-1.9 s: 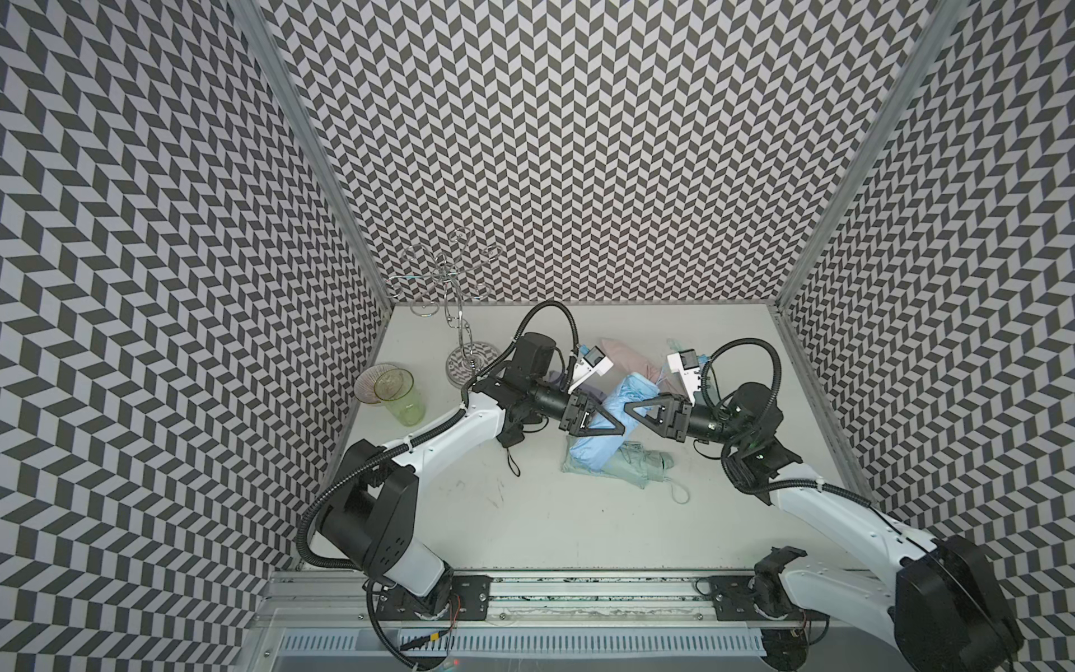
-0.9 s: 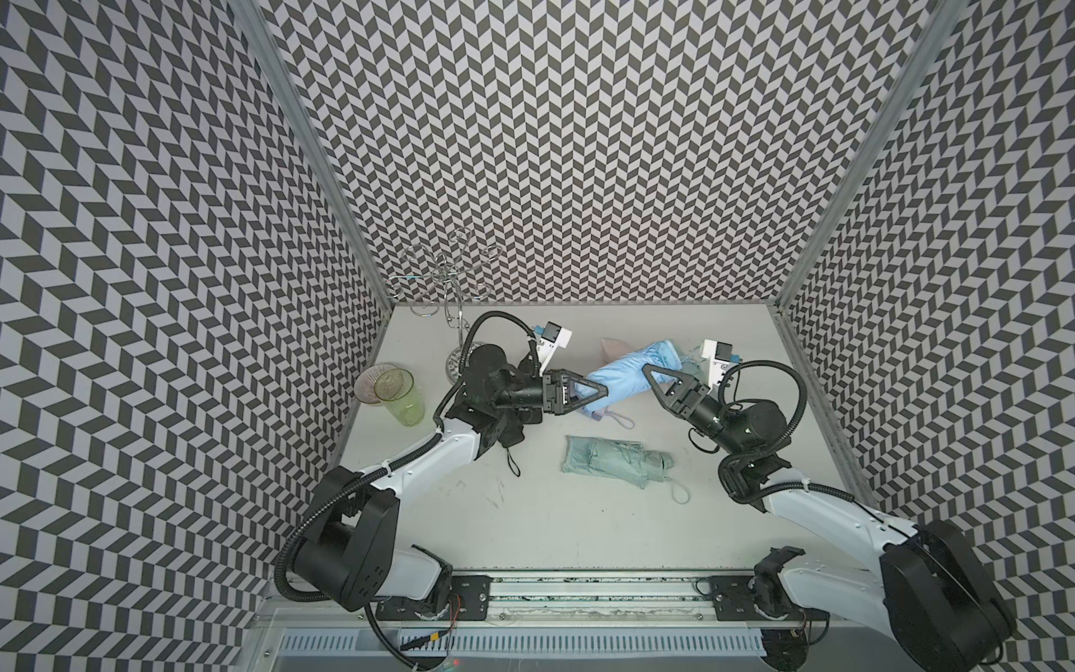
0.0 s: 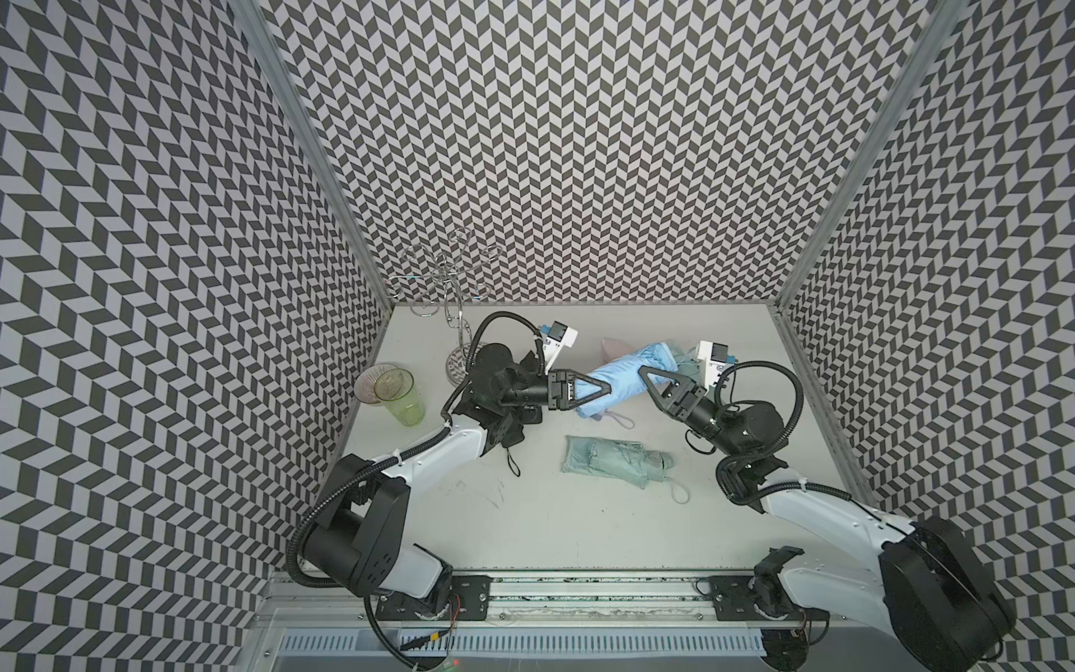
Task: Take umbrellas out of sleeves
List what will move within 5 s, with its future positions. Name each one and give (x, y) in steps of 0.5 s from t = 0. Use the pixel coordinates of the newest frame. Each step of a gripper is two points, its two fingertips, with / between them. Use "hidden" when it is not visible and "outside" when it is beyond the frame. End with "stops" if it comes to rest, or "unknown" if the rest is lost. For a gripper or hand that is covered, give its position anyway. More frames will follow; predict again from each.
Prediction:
blue folding umbrella: (628, 380) (614, 382) (609, 394) (606, 406) stops
blue umbrella sleeve: (627, 381) (611, 384) (605, 396) (602, 408) stops
robot's left gripper: (608, 386)/(609, 387) (593, 387)/(595, 388) (589, 406)/(590, 406) (587, 413)/(588, 414) (587, 417)/(587, 417) (586, 419)/(587, 419) (586, 420)/(587, 420) (585, 417)/(588, 416) (569, 419)/(574, 414) stops
robot's right gripper: (640, 368)/(637, 370) (660, 366)/(667, 370) (659, 385)/(667, 386) (656, 396)/(657, 395) (647, 398)/(647, 397) (643, 400)/(642, 400) (638, 403)/(639, 403) (640, 401)/(640, 402) (646, 397)/(645, 399) stops

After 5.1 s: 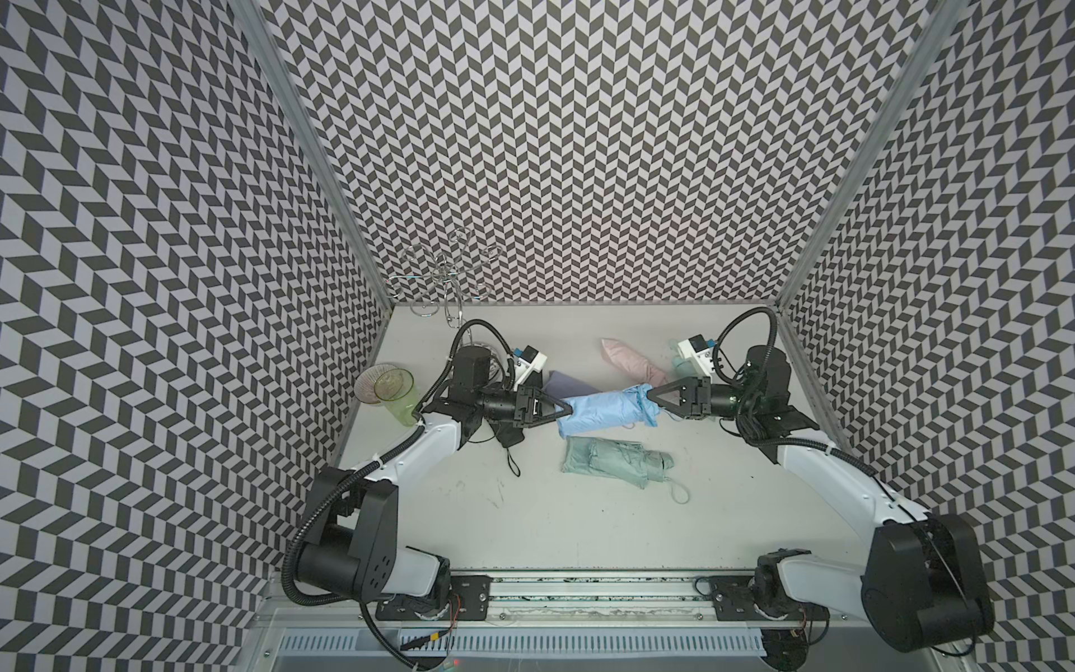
blue folding umbrella: (610, 410) (611, 408) (613, 407) (618, 402) (617, 402) (612, 400) (610, 400) (606, 398) (625, 398) (640, 384) (656, 370)
blue umbrella sleeve: (606, 410) (608, 409) (610, 408) (615, 403) (613, 403) (609, 402) (607, 402) (601, 400) (561, 400) (596, 407) (631, 414)
robot's left gripper: (569, 413)/(571, 410) (568, 413)/(569, 411) (568, 412)/(568, 411) (566, 411)/(568, 408) (562, 415)/(567, 409) (570, 412)/(573, 409) (567, 407)/(567, 407) (558, 401)/(558, 401) (524, 395)/(524, 395) (541, 384)/(541, 384) (618, 385)/(618, 385)
robot's right gripper: (648, 394)/(648, 396) (651, 391)/(651, 393) (653, 391)/(653, 393) (655, 386)/(655, 389) (653, 387)/(653, 390) (648, 387)/(648, 390) (648, 385)/(648, 388) (649, 383)/(650, 386) (661, 379)/(663, 382) (690, 338)/(690, 342) (705, 326)/(706, 330)

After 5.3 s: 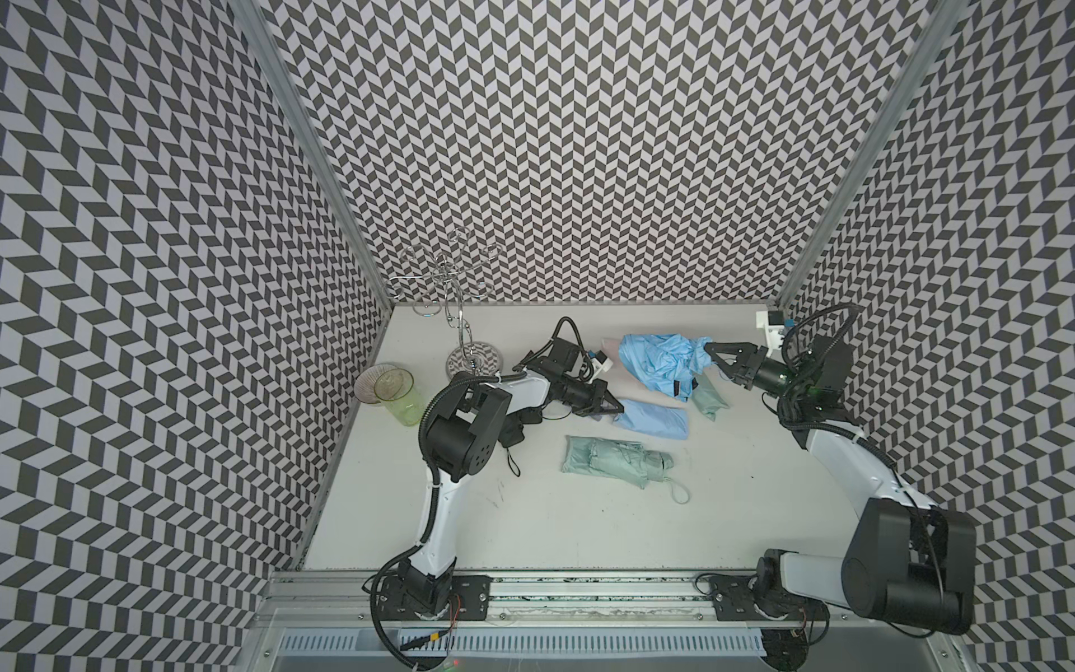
blue folding umbrella: (665, 361) (657, 407) (657, 413) stops
mint umbrella in sleeve: (695, 380) (695, 380) (695, 380) (695, 380) (695, 380) (695, 380) (697, 382) (714, 372) (718, 354) (679, 358) (644, 363)
robot's left gripper: (623, 410)/(624, 409) (626, 403)/(626, 403) (618, 400)/(626, 398) (603, 386)/(624, 383) (568, 402)/(595, 405) (559, 418)/(586, 421) (551, 427)/(578, 429) (551, 426)/(578, 426) (571, 380)/(590, 379) (602, 380)/(610, 382) (632, 382)/(639, 395)
robot's right gripper: (706, 346)/(707, 350) (692, 393)/(693, 398) (692, 409)/(696, 416) (712, 372)/(741, 391) (694, 371)/(731, 379) (669, 367)/(702, 367) (677, 374)/(702, 373) (692, 368)/(709, 370) (694, 329)/(699, 338) (651, 334)/(646, 340) (639, 331)/(635, 337)

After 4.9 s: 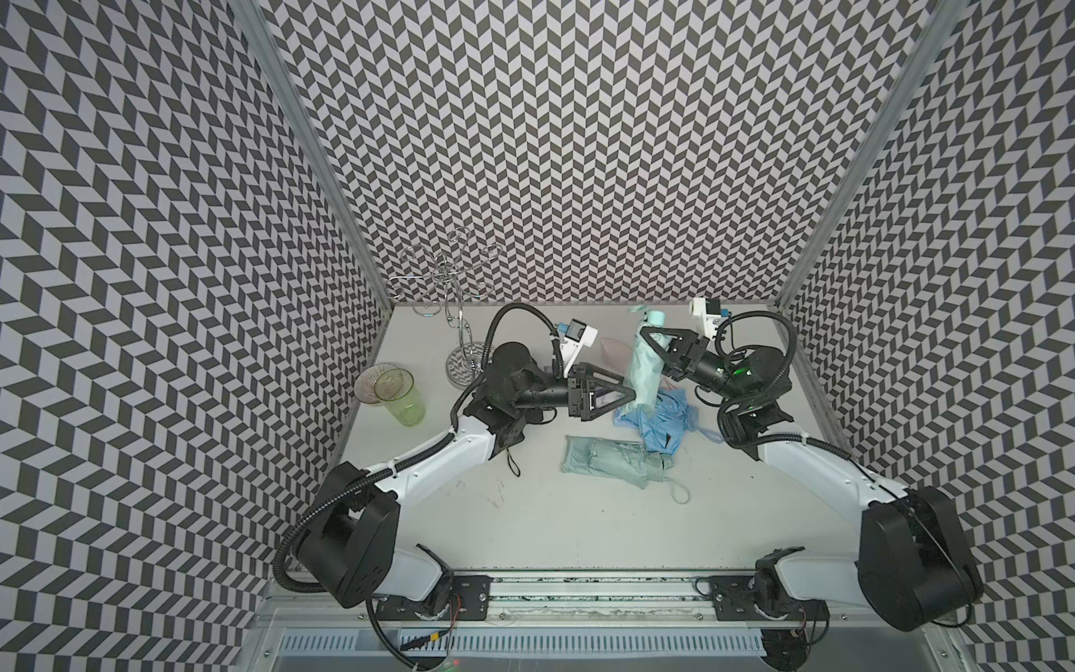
mint umbrella in sleeve: (647, 361) (637, 369) (633, 378) (629, 386) (624, 395) (628, 389) (635, 377) (630, 360) (624, 358) (620, 366) (616, 375)
robot's left gripper: (627, 381)/(634, 393) (641, 384)/(651, 393) (642, 400)/(646, 403) (637, 417)/(639, 419) (634, 423)/(636, 424) (630, 419)/(635, 422) (590, 377)/(599, 377) (600, 367)/(608, 369) (611, 368)/(617, 369) (614, 369)/(615, 369) (601, 381)/(603, 381)
robot's right gripper: (641, 330)/(637, 337) (630, 336)/(627, 343) (635, 339)/(635, 351) (652, 361)/(653, 363) (633, 374)/(632, 373) (636, 378)/(635, 379) (652, 358)/(651, 364) (654, 338)/(651, 345) (645, 336)/(642, 343) (643, 337)/(640, 343) (678, 332)/(682, 346)

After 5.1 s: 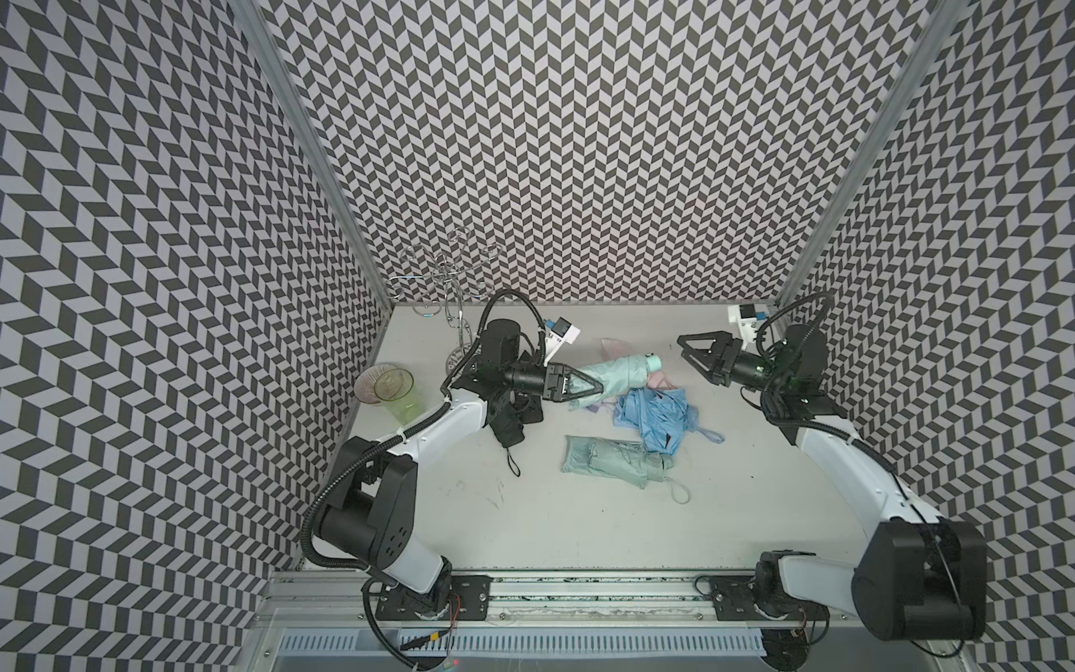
mint umbrella in sleeve: (615, 376) (613, 384) (612, 392) (611, 395) (611, 393) (611, 391) (609, 389) (604, 384) (608, 396) stops
robot's left gripper: (600, 388)/(602, 388) (599, 401)/(600, 401) (598, 401)/(600, 403) (601, 404)/(603, 406) (600, 403)/(603, 405) (599, 402)/(602, 405) (597, 400)/(600, 403) (592, 394)/(595, 393) (596, 410)/(598, 403) stops
robot's right gripper: (677, 340)/(681, 353) (657, 374)/(658, 390) (649, 379)/(650, 392) (646, 384)/(647, 394) (646, 383)/(647, 394) (648, 380)/(649, 390) (650, 383)/(650, 390) (659, 355)/(674, 351) (656, 412)/(671, 382) (650, 407)/(655, 378) (643, 405)/(644, 389)

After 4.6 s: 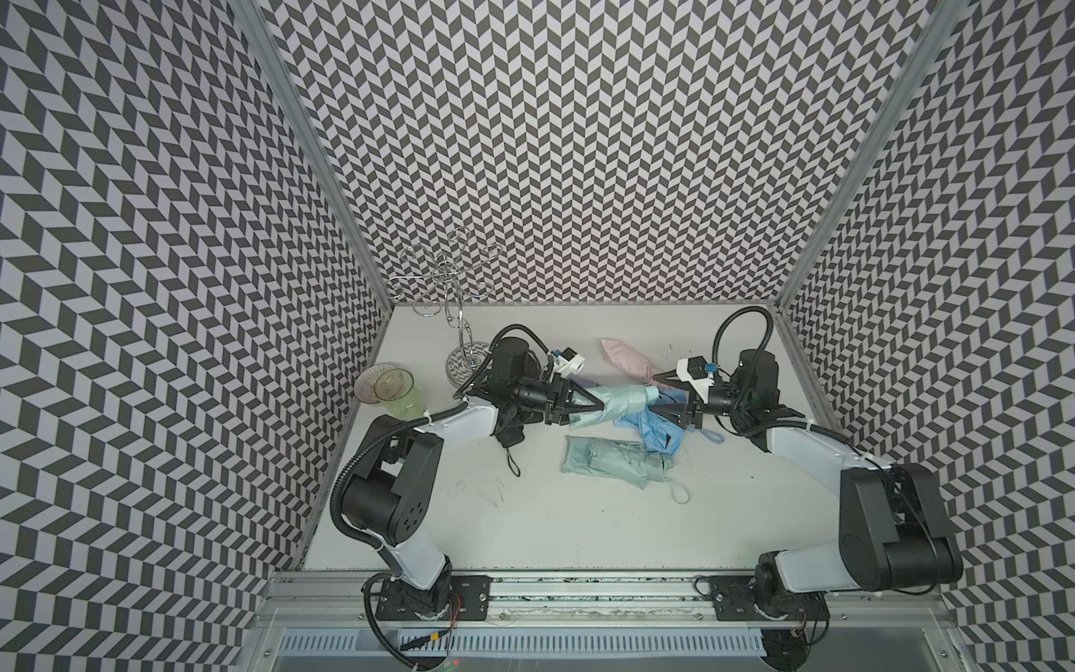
robot's left gripper: (601, 414)/(603, 407) (601, 414)/(604, 407) (602, 418)/(604, 410) (601, 418)/(604, 411) (601, 419)/(604, 411) (597, 416)/(601, 403) (579, 388)/(588, 371) (569, 401)/(580, 387) (580, 406)/(587, 397) (577, 416)/(587, 403) (573, 417)/(585, 405)
robot's right gripper: (649, 406)/(653, 379) (643, 405)/(644, 389) (642, 405)/(643, 386) (638, 408)/(638, 392) (636, 412)/(637, 393) (635, 413)/(635, 401) stops

